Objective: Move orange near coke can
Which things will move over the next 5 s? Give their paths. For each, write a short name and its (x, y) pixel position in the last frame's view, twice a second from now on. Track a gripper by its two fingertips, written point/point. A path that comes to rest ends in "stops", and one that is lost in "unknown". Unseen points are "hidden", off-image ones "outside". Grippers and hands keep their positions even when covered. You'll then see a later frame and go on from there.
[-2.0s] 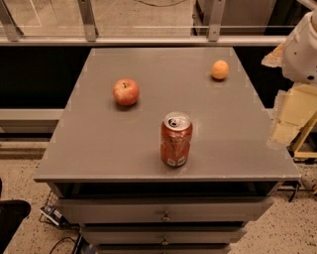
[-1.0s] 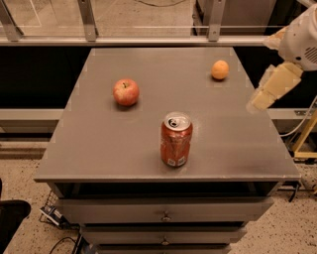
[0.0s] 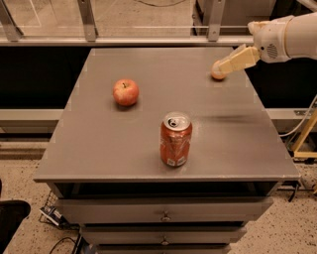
robot gripper: (216, 69)/(249, 26) (216, 69)/(249, 29) (216, 68)/(250, 31) (217, 71)/(249, 39) (215, 74)/(247, 46) (212, 76)/(240, 51) (208, 79)/(233, 57) (206, 74)/(224, 60) (207, 71)/(218, 62) (207, 70)/(216, 62) (206, 68)/(215, 60)

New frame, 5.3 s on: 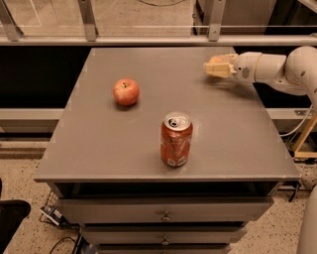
orange: (216, 66) (221, 56) (226, 51) (233, 68) (234, 89) (231, 111) (228, 132) (228, 145) stops
robot gripper: (205, 67)/(214, 59) (209, 57)/(219, 47) (213, 51)/(223, 40) (219, 68)/(229, 57) (219, 89)/(229, 77) (216, 111)/(226, 98) (213, 132)/(223, 119) (213, 145)/(223, 132) (212, 147)/(222, 133) (212, 149)/(223, 133) (210, 154)/(224, 131)

